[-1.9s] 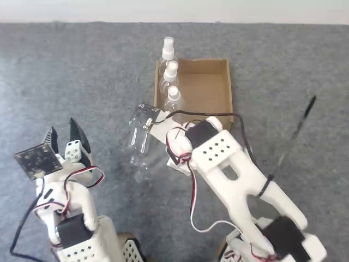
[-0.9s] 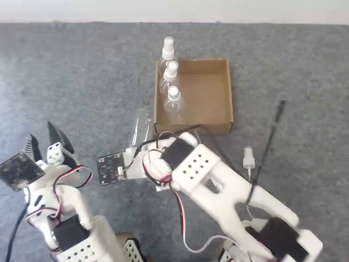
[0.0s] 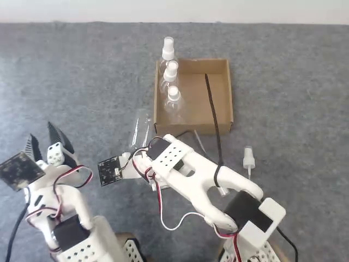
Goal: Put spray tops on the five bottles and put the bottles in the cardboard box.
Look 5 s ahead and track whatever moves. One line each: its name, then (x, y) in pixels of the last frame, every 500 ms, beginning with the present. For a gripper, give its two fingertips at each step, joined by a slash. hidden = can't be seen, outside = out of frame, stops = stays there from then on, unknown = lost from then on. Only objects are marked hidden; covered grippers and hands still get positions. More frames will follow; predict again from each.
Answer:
clear plastic bottle: hidden (166, 172) (175, 175) hidden (192, 185) (192, 186) (192, 187) hidden hidden hidden (241, 152)
left gripper: (31, 133)/(49, 121) (31, 133)/(49, 121) (31, 133)/(49, 121) (31, 133)/(49, 121) (31, 133)/(49, 121) (31, 133)/(49, 121) (31, 133)/(49, 121) (31, 133)/(49, 121) (31, 133)/(49, 121) (35, 131)/(52, 120) (44, 128)/(62, 117)
right gripper: (171, 184)/(167, 157) (174, 188)/(170, 162) (179, 189)/(179, 162) (185, 194)/(187, 166) (186, 197)/(189, 170) (186, 198)/(190, 173) (186, 199)/(190, 174) (188, 192)/(195, 167) (195, 182)/(210, 159) (209, 165)/(232, 148) (231, 143)/(261, 138)

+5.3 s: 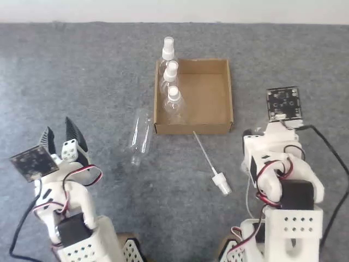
clear plastic bottle: (252, 148) (263, 146) (276, 141) (287, 141) (293, 141) (296, 142) (302, 145) (307, 150) stops
left gripper: (49, 127)/(67, 116) (69, 124)/(88, 116) (87, 125)/(107, 123) (105, 128)/(126, 130) (126, 131)/(145, 139) (146, 139)/(162, 151) (166, 148)/(176, 164) (184, 154)/(188, 176) (201, 159)/(199, 180) (209, 165)/(205, 182) (212, 169)/(208, 185)
right gripper: (246, 134)/(276, 136) (259, 130)/(287, 139) (270, 128)/(296, 141) (280, 128)/(304, 144) (287, 127)/(310, 146) (290, 128)/(312, 147) (298, 131)/(317, 152) (305, 135)/(322, 158) (307, 136)/(323, 159) stops

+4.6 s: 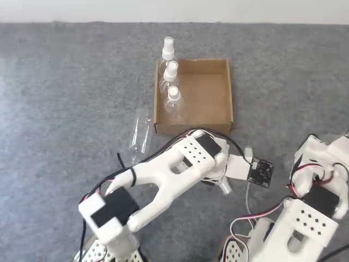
white spray top with tube: (214, 168) (214, 168) (214, 168) (214, 171) (216, 178) (210, 177) (208, 178) (208, 179) (207, 180) (206, 181) (202, 182)
left gripper: (210, 166)/(206, 183) (213, 170)/(209, 185) (216, 173)/(212, 188) (218, 176)/(213, 191) (216, 178)/(211, 193) (204, 171)/(202, 186) (204, 170)/(203, 187) (208, 173)/(208, 191) (212, 174)/(214, 193) (217, 175)/(220, 193) (216, 175)/(218, 191)

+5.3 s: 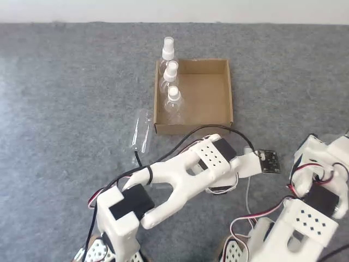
clear plastic bottle: (309, 151) (309, 151) (309, 151) (309, 151) (309, 151) (308, 150) (303, 148) (289, 145) (273, 144) (258, 142) (239, 143)
white spray top with tube: (197, 183) (196, 187) (195, 184) (191, 181) hidden hidden hidden (171, 141) (160, 138) (147, 133) (132, 126)
left gripper: (213, 177)/(214, 189) (213, 182)/(214, 193) (212, 179)/(213, 191) (208, 173)/(211, 185) (203, 169)/(207, 181) (195, 157)/(201, 168) (186, 145)/(194, 155) (177, 131)/(190, 140) (163, 123)/(179, 131) (148, 117)/(166, 124) (127, 114)/(147, 118)
right gripper: (308, 136)/(323, 159) (308, 136)/(323, 159) (308, 136)/(323, 159) (308, 136)/(323, 159) (308, 136)/(323, 159) (307, 136)/(322, 159) (300, 133)/(319, 156) (281, 131)/(308, 145) (261, 131)/(291, 137) (242, 132)/(274, 129) (223, 137)/(253, 129)

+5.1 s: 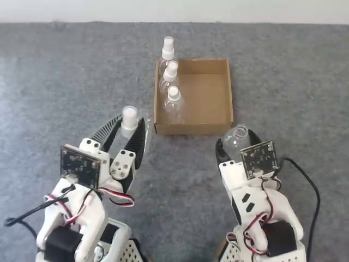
clear plastic bottle: (236, 144) (220, 152) (196, 158) (184, 161) (180, 161) (179, 161) (177, 165) (178, 167) (181, 165) (185, 164) (187, 163)
white spray top with tube: (129, 124) (121, 125) (117, 123) (121, 123) (138, 125) (149, 127) (154, 128) (158, 130) (164, 134) (170, 137) (175, 143)
left gripper: (122, 114)/(143, 117) (111, 114)/(133, 116) (105, 113)/(130, 112) (107, 111)/(133, 111) (122, 112)/(150, 113) (133, 114)/(162, 117) (139, 115)/(167, 119) (145, 117)/(171, 121) (152, 120)/(176, 125) (159, 122)/(181, 128) (166, 126)/(189, 135)
right gripper: (219, 139)/(249, 129) (204, 150)/(231, 136) (181, 160)/(203, 142) (169, 164)/(189, 144) (166, 163)/(184, 143) (165, 163)/(182, 142) (164, 167)/(179, 145) (164, 169)/(179, 146) (167, 167)/(182, 144) (170, 165)/(185, 142) (172, 164)/(187, 142)

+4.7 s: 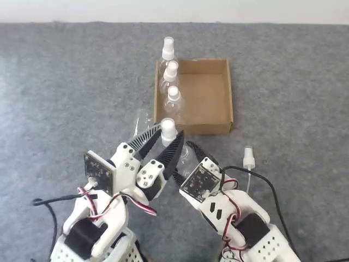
clear plastic bottle: (186, 163) (187, 163) (188, 162) (189, 161) (189, 161) (189, 161) (189, 161) (197, 157) (206, 153) (214, 148) (223, 140)
white spray top with tube: (172, 139) (176, 145) (179, 148) (181, 146) (181, 146) (182, 147) (183, 148) (192, 143) (202, 137) (212, 132) (224, 126)
left gripper: (162, 123)/(183, 130) (168, 127)/(192, 138) (167, 128)/(189, 139) (162, 124)/(172, 129) (164, 124)/(169, 127) (169, 126)/(174, 130) (173, 129)/(178, 133) (172, 128)/(183, 136) (171, 128)/(188, 138) (169, 127)/(193, 140) (169, 127)/(194, 141)
right gripper: (171, 164)/(187, 141) (172, 164)/(188, 143) (174, 163)/(190, 143) (175, 162)/(191, 142) (175, 162)/(192, 142) (175, 162)/(192, 142) (175, 162)/(192, 142) (183, 156)/(202, 138) (191, 150)/(213, 134) (198, 144)/(223, 130) (206, 134)/(236, 122)

